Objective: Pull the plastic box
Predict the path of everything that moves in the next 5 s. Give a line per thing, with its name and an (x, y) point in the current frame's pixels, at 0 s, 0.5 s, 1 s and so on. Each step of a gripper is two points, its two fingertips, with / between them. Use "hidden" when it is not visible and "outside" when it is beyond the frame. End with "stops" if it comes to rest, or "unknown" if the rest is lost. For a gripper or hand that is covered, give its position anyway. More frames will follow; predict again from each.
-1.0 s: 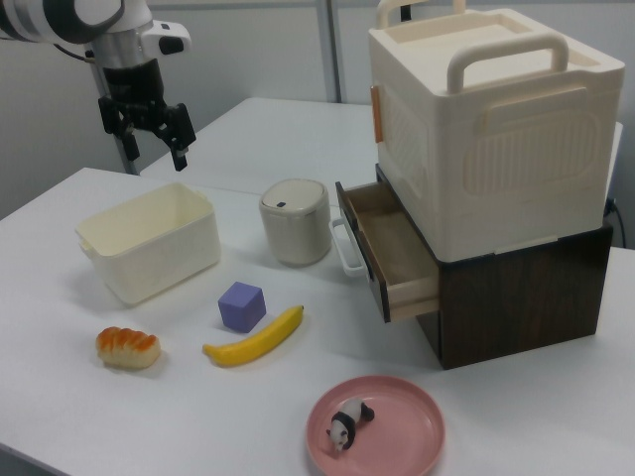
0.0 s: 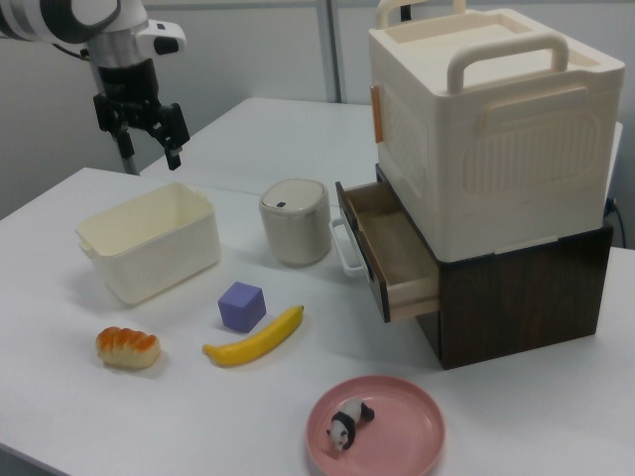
cream plastic box: (150, 242) (150, 242) (150, 242) (150, 242) (150, 242) (150, 242) (150, 242) (150, 242) (154, 244) (160, 247) (165, 251)
gripper: (175, 167)/(132, 157) (174, 157)/(131, 147) (166, 154)/(117, 152) (155, 154)/(106, 164) (159, 174)/(114, 191) (162, 204)/(123, 225) (169, 216)/(131, 238) (179, 227)/(141, 248) (182, 233)/(144, 254) (188, 237)/(149, 258) (202, 245)/(163, 265)

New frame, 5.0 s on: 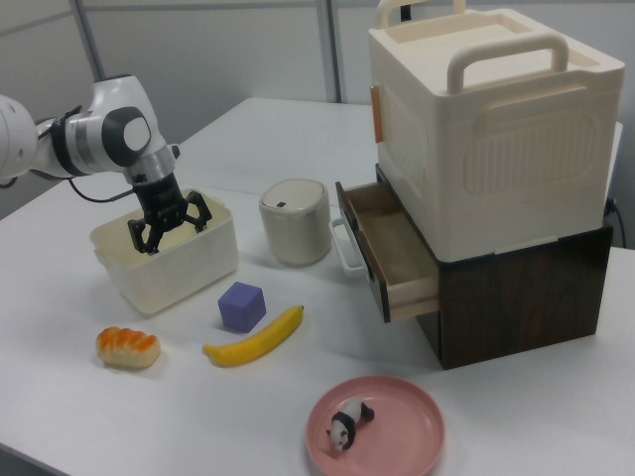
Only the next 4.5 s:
gripper: (203, 245)/(164, 265) (212, 246)/(173, 267) (213, 247)/(174, 268) (211, 242)/(172, 264) (209, 218)/(166, 237) (202, 180)/(157, 193) (231, 181)/(191, 179) (217, 183)/(179, 178) (199, 177)/(161, 167) (188, 175)/(149, 163)

